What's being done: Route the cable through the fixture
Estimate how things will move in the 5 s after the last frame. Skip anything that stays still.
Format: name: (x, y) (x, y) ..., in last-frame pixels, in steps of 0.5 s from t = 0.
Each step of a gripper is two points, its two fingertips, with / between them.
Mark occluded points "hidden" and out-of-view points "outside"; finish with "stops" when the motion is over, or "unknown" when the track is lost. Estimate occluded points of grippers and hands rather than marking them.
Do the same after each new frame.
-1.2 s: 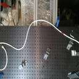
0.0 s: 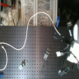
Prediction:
robot's right gripper: (67, 44)/(67, 44) (66, 44)/(66, 43) (69, 44)/(69, 43) (69, 44)/(69, 43) (68, 44)/(68, 44) (67, 45)/(67, 44) (66, 44)/(66, 44) (66, 44)/(66, 43) stops

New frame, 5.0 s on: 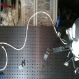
robot's right gripper: (66, 43)/(66, 43) (66, 44)/(66, 43) (66, 43)/(66, 43) (66, 43)/(66, 43) (62, 44)/(62, 43) (63, 44)/(63, 44) (65, 46)/(65, 45) (64, 51)/(63, 50) (64, 52)/(63, 51) (63, 52)/(63, 51) (60, 52)/(60, 51)

